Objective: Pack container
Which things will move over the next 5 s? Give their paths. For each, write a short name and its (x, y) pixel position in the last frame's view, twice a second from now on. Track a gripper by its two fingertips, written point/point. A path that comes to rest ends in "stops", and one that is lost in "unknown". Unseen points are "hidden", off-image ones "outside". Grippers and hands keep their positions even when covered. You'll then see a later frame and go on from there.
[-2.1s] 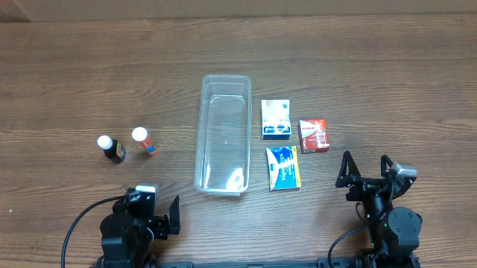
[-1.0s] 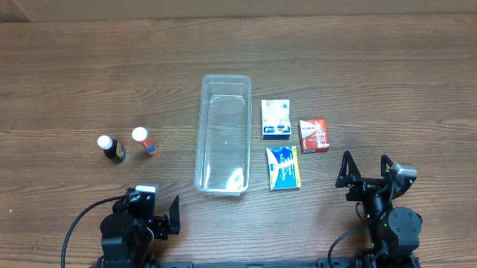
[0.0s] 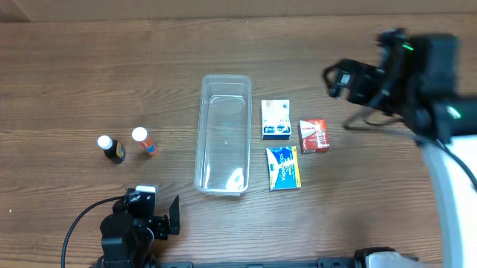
white and blue Hansaplast box: (276, 119) (277, 118) (279, 117) (278, 112) (268, 95) (219, 124) stops
blue and yellow VapoDrops box: (283, 167) (283, 167) (283, 167) (283, 167) (283, 167) (283, 167) (284, 166) (272, 163) (219, 157) (216, 162) (216, 162)
red and white box: (314, 136) (314, 136) (314, 136) (314, 136) (314, 136) (314, 136) (314, 136) (314, 136) (314, 136) (307, 134) (276, 128)
robot's right gripper: (326, 79)/(363, 86) (258, 122)/(290, 116) (268, 118)/(300, 112) (267, 119)/(295, 115) (244, 81)/(270, 79) (206, 109)/(238, 108) (271, 166)/(306, 160) (272, 151)/(298, 147) (211, 168)/(239, 165) (258, 108)/(296, 113) (304, 137)/(331, 138)

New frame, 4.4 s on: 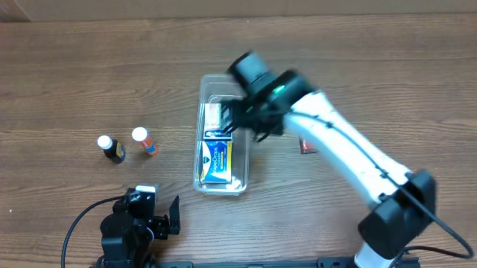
red and white box: (314, 136) (282, 129) (251, 123) (219, 116) stops
dark bottle with white cap: (112, 149) (112, 149) (112, 149) (112, 149) (112, 149) (112, 149) (112, 149) (114, 149) (145, 92) (204, 106) (240, 115)
robot's left gripper: (138, 197)/(176, 199) (138, 197)/(176, 199) (138, 197)/(176, 199) (138, 197)/(176, 199) (135, 174)/(174, 176) (115, 116)/(155, 102) (71, 154)/(109, 135) (105, 152)/(120, 147) (124, 98)/(135, 97) (230, 102)/(238, 101) (203, 83)/(234, 80)
robot's right gripper: (219, 134)/(257, 134) (302, 135)/(335, 136) (263, 100)/(290, 101) (197, 107)/(231, 109) (366, 58)/(397, 83) stops

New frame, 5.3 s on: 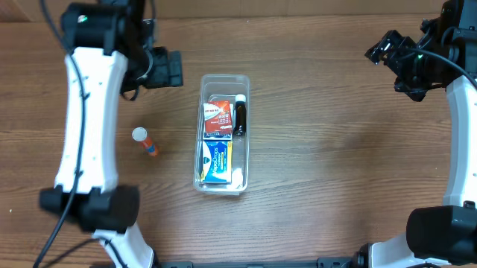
orange tube with white cap: (145, 141) (145, 141) (144, 148) hidden (238, 168) (242, 173) (245, 176) stops
robot's left gripper: (138, 88)/(180, 80) (123, 142)/(153, 134) (135, 140)/(147, 137) (155, 100)/(168, 100) (223, 145)/(234, 146) (222, 146)/(258, 153) (87, 123)/(133, 109) (48, 147)/(103, 127) (52, 142)/(106, 123) (54, 140)/(107, 121) (59, 111)/(115, 106)
robot's right gripper: (366, 59)/(397, 83) (366, 59)/(397, 83) (366, 59)/(397, 83) (366, 59)/(397, 83) (366, 59)/(397, 83) (366, 59)/(397, 83) (366, 59)/(397, 83) (366, 59)/(397, 83) (356, 139)/(400, 140) (336, 176)/(373, 175) (336, 175)/(373, 175)

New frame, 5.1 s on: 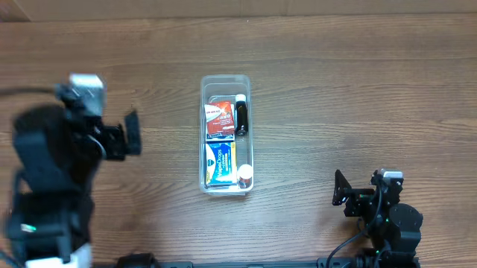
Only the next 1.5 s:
robot's left gripper: (79, 108)/(132, 109) (136, 166)/(175, 171) stops

